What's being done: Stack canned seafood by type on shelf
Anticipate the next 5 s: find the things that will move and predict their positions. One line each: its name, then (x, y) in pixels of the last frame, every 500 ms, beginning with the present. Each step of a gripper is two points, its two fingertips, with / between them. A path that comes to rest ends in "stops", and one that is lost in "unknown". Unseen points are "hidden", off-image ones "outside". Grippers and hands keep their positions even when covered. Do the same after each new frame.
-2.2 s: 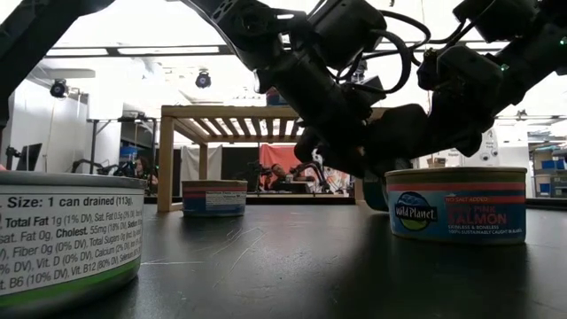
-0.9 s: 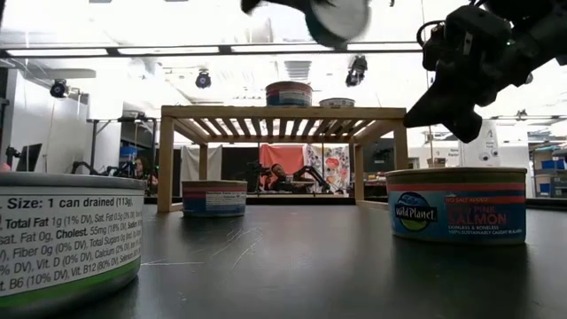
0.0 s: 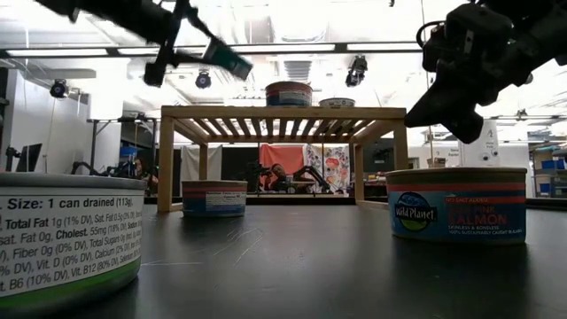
teal can: (228, 59) (221, 79) (217, 91) (216, 91) (215, 92) (214, 94) (214, 97) stops
left gripper: (223, 46)/(216, 65) (220, 63)/(211, 84) (220, 73)/(208, 97) (222, 72)/(207, 101) (221, 71)/(204, 103) (219, 70)/(199, 103) (217, 75)/(190, 104) (213, 74)/(184, 97) (211, 67)/(185, 85) (213, 54)/(207, 63) (217, 75)/(211, 79)

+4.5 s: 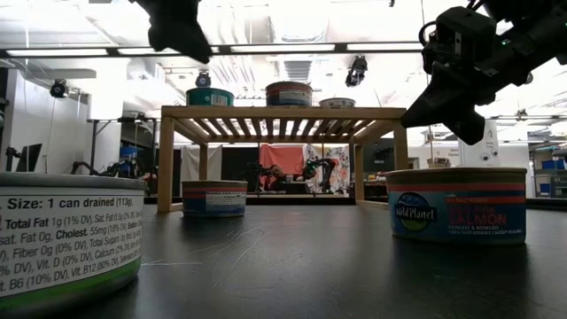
left gripper: (213, 54)/(207, 63) (217, 75)/(211, 79) (222, 84)/(217, 86) (235, 50)/(231, 53) (243, 29)/(239, 33) outside outside outside outside outside (319, 20)/(314, 29)
right gripper: (400, 118)/(404, 125) (400, 119)/(403, 126) (399, 117)/(403, 124) (399, 102)/(402, 110) (399, 94)/(401, 102) outside outside outside outside (477, 149)/(483, 153) (449, 135)/(456, 139)

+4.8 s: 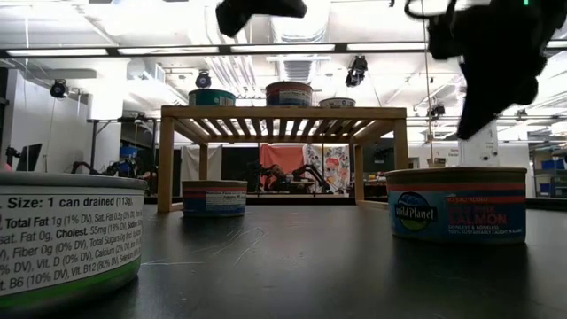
left gripper: (307, 9)/(302, 17) (337, 37)/(333, 46) (368, 65)/(363, 75) (374, 100)/(368, 107) (395, 132)/(390, 139) (398, 133)/(393, 140) (402, 150)/(397, 157) (406, 170)/(400, 177) (405, 178)/(399, 185) (402, 181)/(396, 188) (402, 182)/(396, 190)
right gripper: (457, 135)/(464, 139) (436, 135)/(443, 140) (415, 136)/(421, 141) (428, 149)/(433, 155) (453, 157)/(459, 163) (465, 157)/(469, 160) (459, 160)/(465, 162) (450, 163)/(457, 166) (448, 164)/(455, 167) (447, 164)/(455, 167) (460, 160)/(467, 163)

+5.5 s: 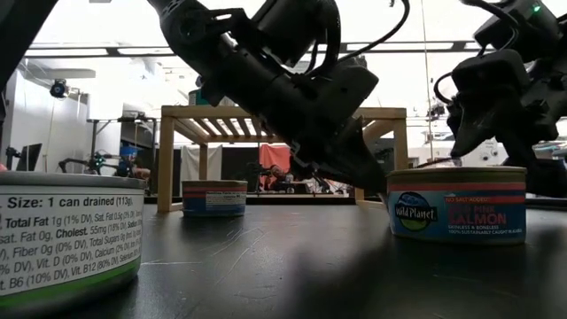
white and green can: (434, 189) (404, 179) (416, 180) (427, 179) (437, 177) (440, 147) (441, 109) (441, 71) (369, 25) (337, 35) (348, 73)
left gripper: (395, 193)/(389, 200) (386, 215)/(379, 221) (392, 198)/(385, 206) (404, 179)/(398, 187) (417, 160)/(411, 168) (392, 142)/(386, 148) (357, 123)/(352, 129) (322, 105)/(317, 110) outside outside outside
right gripper: (450, 154)/(456, 158) (431, 132)/(438, 136) (431, 128)/(436, 132) (423, 138)/(438, 145) (415, 147)/(440, 157) (419, 123)/(444, 137) (426, 90)/(448, 109) (433, 57)/(452, 82) (365, 11)/(374, 34) (338, 22)/(337, 45) (352, 60)/(349, 80)

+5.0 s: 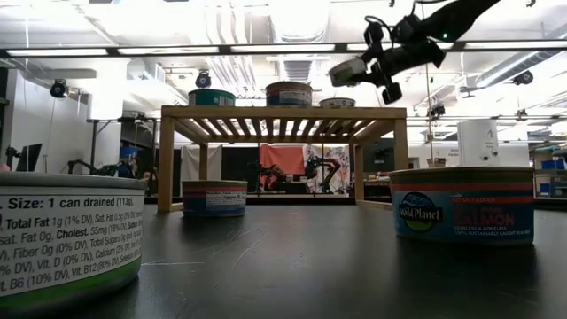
white and green can: (348, 73) (345, 82) (342, 87) (341, 87) (341, 88) (340, 89) (337, 89) stops
right gripper: (352, 60)/(349, 80) (346, 70)/(344, 89) (343, 74)/(340, 94) (340, 75)/(341, 95) (336, 76)/(342, 95) (333, 77)/(343, 96) (330, 77)/(340, 95) (330, 78)/(342, 96) (334, 81)/(346, 99) (339, 78)/(350, 100) (346, 74)/(357, 94)

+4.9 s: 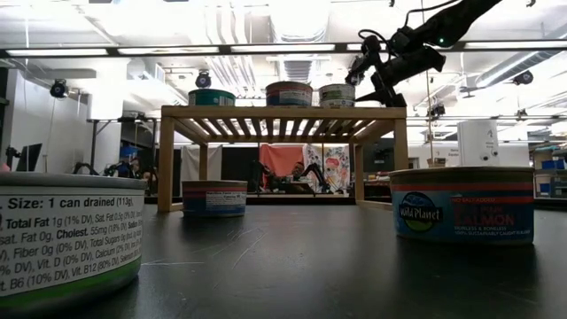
blue and red can: (214, 198) (214, 198) (214, 198) (214, 198) (214, 198) (214, 198) (214, 198) (217, 199) (231, 200) (254, 200) (258, 200)
left gripper: outside outside (175, 11)/(169, 12) (152, 44)/(146, 46) (221, 88)/(215, 90) (207, 133)/(202, 137) (200, 155)/(195, 160) (208, 161)/(203, 165) (233, 180)/(226, 183) (255, 172)/(248, 176) (249, 143)/(243, 149)
right gripper: (345, 80)/(355, 100) (352, 49)/(365, 71) (376, 18)/(384, 41) (384, 1)/(388, 28) (382, 36)/(387, 54) (372, 48)/(375, 60) (369, 57)/(371, 65) (369, 68)/(373, 75) (371, 68)/(375, 75) (375, 78)/(378, 85) (356, 129)/(361, 136)

